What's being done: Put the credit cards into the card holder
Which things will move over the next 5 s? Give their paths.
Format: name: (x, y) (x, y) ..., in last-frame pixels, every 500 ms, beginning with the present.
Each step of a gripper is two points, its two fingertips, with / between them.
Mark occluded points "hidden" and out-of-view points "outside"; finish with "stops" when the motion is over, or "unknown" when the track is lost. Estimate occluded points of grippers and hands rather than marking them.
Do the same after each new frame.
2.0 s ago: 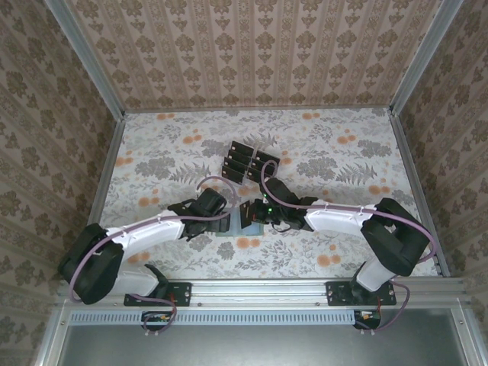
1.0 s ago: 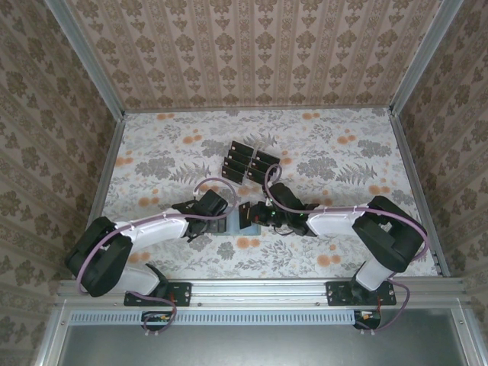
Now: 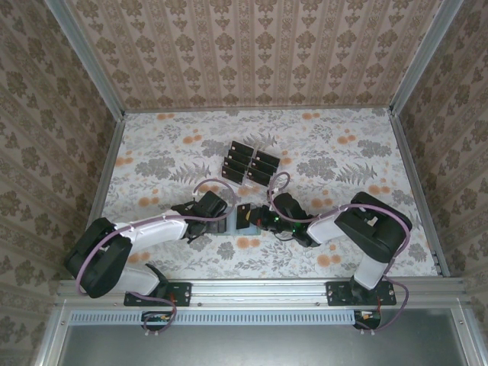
black credit card: (243, 216) (242, 217) (241, 218) (241, 220) (240, 220) (235, 220) (234, 220) (233, 220) (233, 220) (230, 220) (225, 220)
robot's left gripper: (191, 220)/(218, 221) (191, 220)/(218, 221) (192, 220)/(218, 221) (192, 220)/(218, 221) (192, 220)/(218, 221) (192, 220)/(218, 221) (187, 218)/(214, 218) (182, 217)/(209, 215) (178, 220)/(205, 218) stops
robot's right gripper: (248, 216)/(248, 216) (246, 216)/(247, 216) (244, 217)/(244, 218) (245, 220)/(245, 221) (244, 220)/(244, 221) (238, 220)/(239, 220) (231, 215)/(241, 220) (238, 211)/(243, 212) (248, 218)/(249, 218) (242, 220)/(243, 220) (236, 221)/(237, 221)

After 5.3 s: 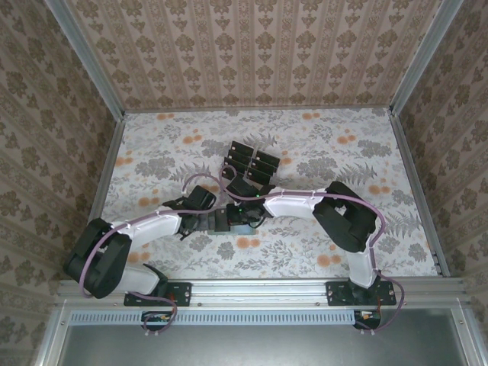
robot's right gripper: (232, 220)/(232, 220) (242, 224)/(242, 224) (244, 220)/(245, 220) (236, 216)/(236, 216) (233, 222)/(233, 222) (228, 222)/(228, 222) (225, 216)/(226, 216) (231, 219)/(231, 219) stops

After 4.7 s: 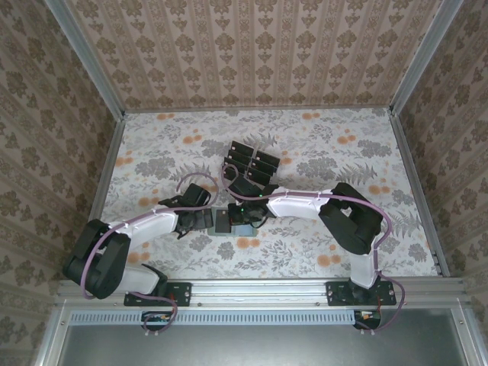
robot's left gripper: (178, 223)/(204, 219) (178, 223)/(205, 219) (179, 223)/(205, 219) (174, 214)/(201, 209) (182, 214)/(208, 210) (188, 216)/(214, 212) (191, 219)/(217, 216) (199, 221)/(225, 222) (205, 220)/(231, 223) stops
robot's right gripper: (233, 220)/(233, 220) (230, 222)/(231, 222) (226, 223)/(226, 223) (223, 205)/(234, 204) (232, 212)/(246, 210) (235, 216)/(249, 214) (230, 215)/(243, 215) (226, 213)/(239, 215) (226, 213)/(239, 215) (226, 213)/(239, 215) (232, 212)/(246, 214)

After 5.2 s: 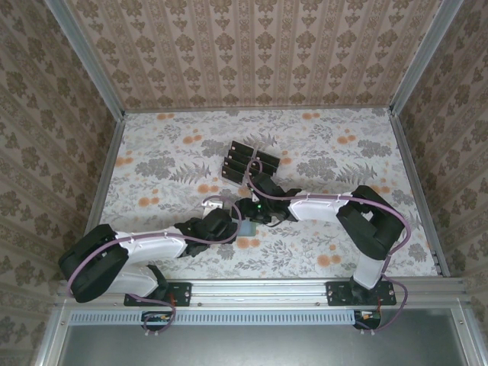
robot's left gripper: (204, 223)/(230, 226) (204, 222)/(230, 226) (204, 222)/(230, 226) (191, 217)/(218, 216) (185, 221)/(211, 218) (186, 220)/(212, 217) (192, 219)/(219, 218) (185, 225)/(212, 223) (183, 224)/(210, 223) (182, 218)/(209, 215) (173, 206)/(200, 200)
robot's right gripper: (234, 214)/(248, 217) (231, 216)/(245, 219) (227, 215)/(240, 217) (211, 209)/(225, 211) (207, 212)/(221, 214) (215, 182)/(229, 186) (221, 143)/(234, 150) (228, 121)/(238, 131) (227, 114)/(236, 125) (234, 118)/(245, 128) (241, 159)/(256, 163)

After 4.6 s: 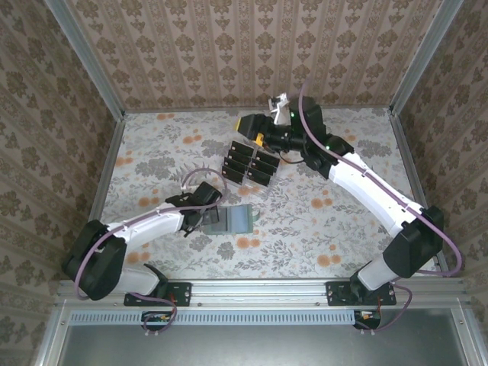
black credit card: (233, 175) (233, 175) (233, 175) (233, 175) (232, 175) (231, 175) (231, 174) (228, 172) (228, 181) (231, 196) (234, 205)
robot's left gripper: (181, 216)/(208, 213) (171, 205)/(198, 198) (172, 203)/(197, 195) (173, 203)/(198, 194) (173, 202)/(197, 193) (173, 204)/(197, 195) (172, 204)/(197, 195) (173, 204)/(197, 195) (173, 204)/(197, 195) (173, 206)/(197, 197) (176, 207)/(200, 199)
robot's right gripper: (237, 127)/(249, 135) (239, 166)/(253, 168) (229, 173)/(241, 168) (229, 173)/(238, 167) (231, 174)/(237, 169) (230, 171)/(234, 168) (232, 173)/(234, 171) (231, 169)/(232, 168) (229, 168)/(229, 168) (228, 180)/(229, 180) (235, 208)/(236, 208)

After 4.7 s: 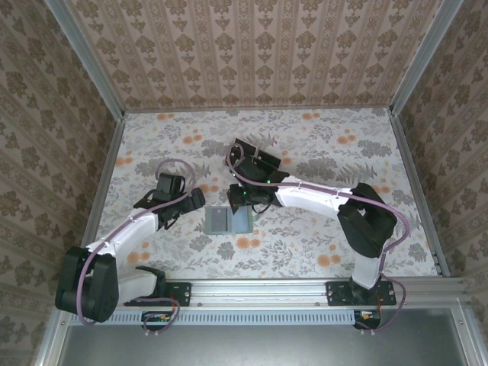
black credit card: (233, 202) (235, 208) (238, 213) (240, 218) (240, 218) (240, 216) stops
robot's left gripper: (173, 206)/(198, 197) (176, 207)/(201, 200) (180, 210)/(205, 205) (194, 211)/(219, 210) (196, 217)/(221, 217) (189, 222)/(216, 221) stops
robot's right gripper: (234, 197)/(234, 197) (234, 207)/(234, 207) (242, 213)/(242, 213) stops

